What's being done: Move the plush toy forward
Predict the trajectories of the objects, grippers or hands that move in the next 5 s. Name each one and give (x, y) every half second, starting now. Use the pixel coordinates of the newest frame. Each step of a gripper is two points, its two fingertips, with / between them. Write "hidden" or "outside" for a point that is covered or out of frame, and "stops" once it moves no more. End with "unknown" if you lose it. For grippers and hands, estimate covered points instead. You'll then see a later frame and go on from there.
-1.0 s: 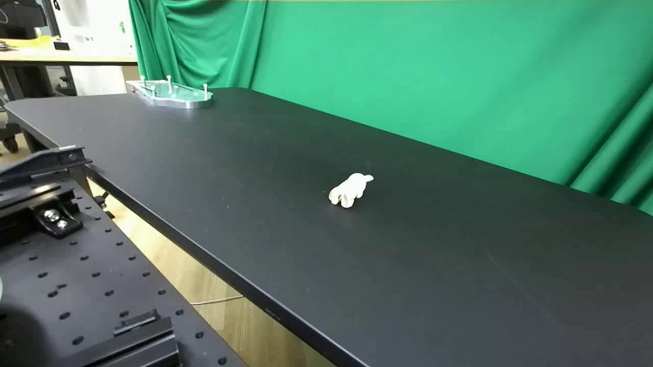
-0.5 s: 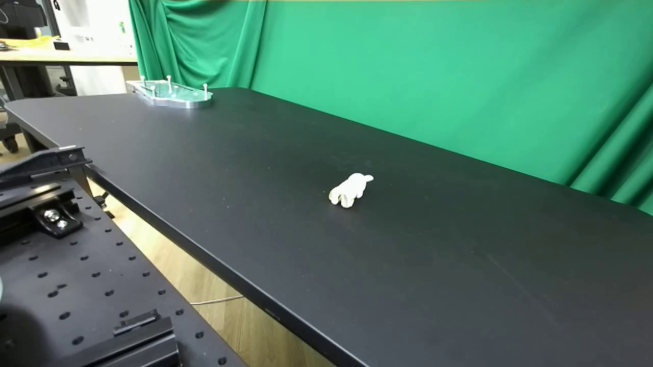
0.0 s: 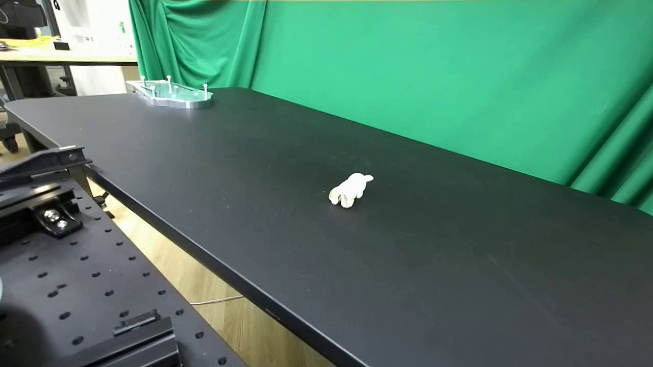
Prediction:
white plush toy: (350, 190) (350, 190) (350, 190) (350, 190) (350, 190) (350, 190) (350, 190) (348, 189) (344, 186) (345, 171) (343, 149)
black two-finger gripper: outside outside outside (337, 56)/(405, 64) (341, 87)/(406, 96) (346, 121)/(408, 131) (342, 151)/(395, 168) (336, 168)/(374, 184) (334, 178)/(358, 189) (338, 165)/(357, 173) (336, 144)/(355, 151)

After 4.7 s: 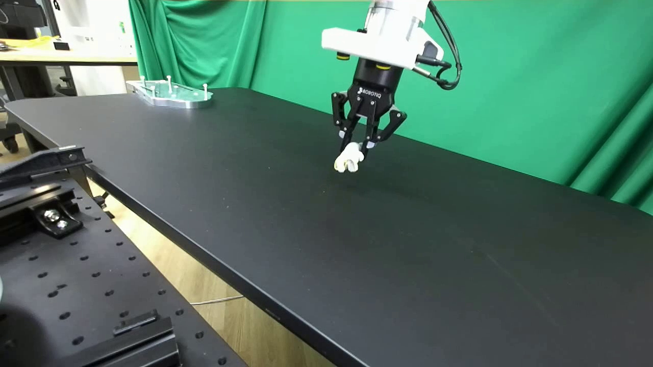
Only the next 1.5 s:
white plush toy: (349, 157) (337, 142) (326, 143) (321, 149)
black two-finger gripper: (342, 152)/(361, 159) (331, 137)/(349, 144) (321, 138)/(337, 145) (311, 136)/(338, 147)

